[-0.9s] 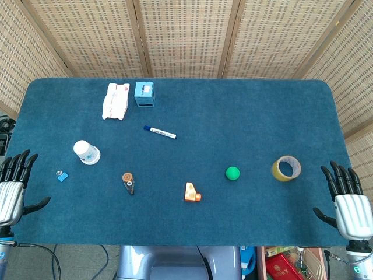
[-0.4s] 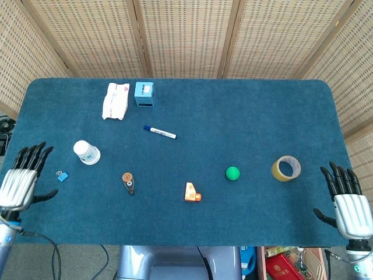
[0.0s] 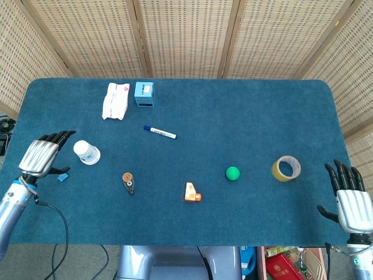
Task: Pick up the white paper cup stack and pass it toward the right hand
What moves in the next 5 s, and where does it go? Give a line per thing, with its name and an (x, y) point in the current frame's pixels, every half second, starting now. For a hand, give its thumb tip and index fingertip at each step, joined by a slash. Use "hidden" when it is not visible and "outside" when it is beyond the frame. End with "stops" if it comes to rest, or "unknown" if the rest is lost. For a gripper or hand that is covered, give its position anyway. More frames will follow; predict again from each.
white paper cup: (87, 152) (87, 152) (87, 152) (83, 146) (112, 141) (166, 147) (193, 151) (196, 153) (197, 155) stops
white paper cup stack: (87, 153) (87, 153) (87, 153) (85, 148) (115, 142) (169, 148) (197, 153) (199, 156) (201, 158) (202, 158) (203, 160)
left robot hand: (70, 168)/(75, 132) (83, 159)/(89, 131) (85, 158)/(89, 138) (82, 153)/(79, 135) (104, 146)/(100, 130) (156, 149)/(155, 133) (183, 152)/(183, 136) (188, 155)/(187, 138) (190, 157)/(189, 140) (191, 159)/(189, 142) (191, 160)/(190, 143)
right robot hand: (318, 206)/(325, 164) (318, 203)/(326, 162) (318, 203)/(326, 162) (317, 204)/(325, 162) (311, 193)/(316, 153) (287, 175)/(282, 148) (253, 164)/(244, 147) (221, 166)/(210, 151) (208, 166)/(195, 152) stops

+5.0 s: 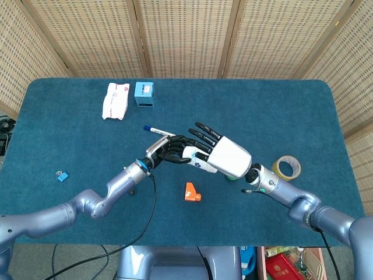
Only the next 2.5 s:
white paper cup: (199, 157) (197, 157) (192, 155) (157, 143) (121, 139) (100, 142)
white paper cup stack: (203, 160) (202, 160) (210, 159) (228, 156) (240, 155) (241, 157)
left robot hand: (191, 160)/(190, 143) (189, 159)/(190, 144) (185, 156)/(185, 142) (150, 146)/(149, 131) (117, 142)/(116, 126) (97, 146)/(97, 129)
right robot hand: (209, 166)/(196, 154) (210, 167)/(198, 155) (217, 166)/(205, 153) (232, 163)/(222, 151) (242, 162)/(233, 152) (241, 163)/(232, 154)

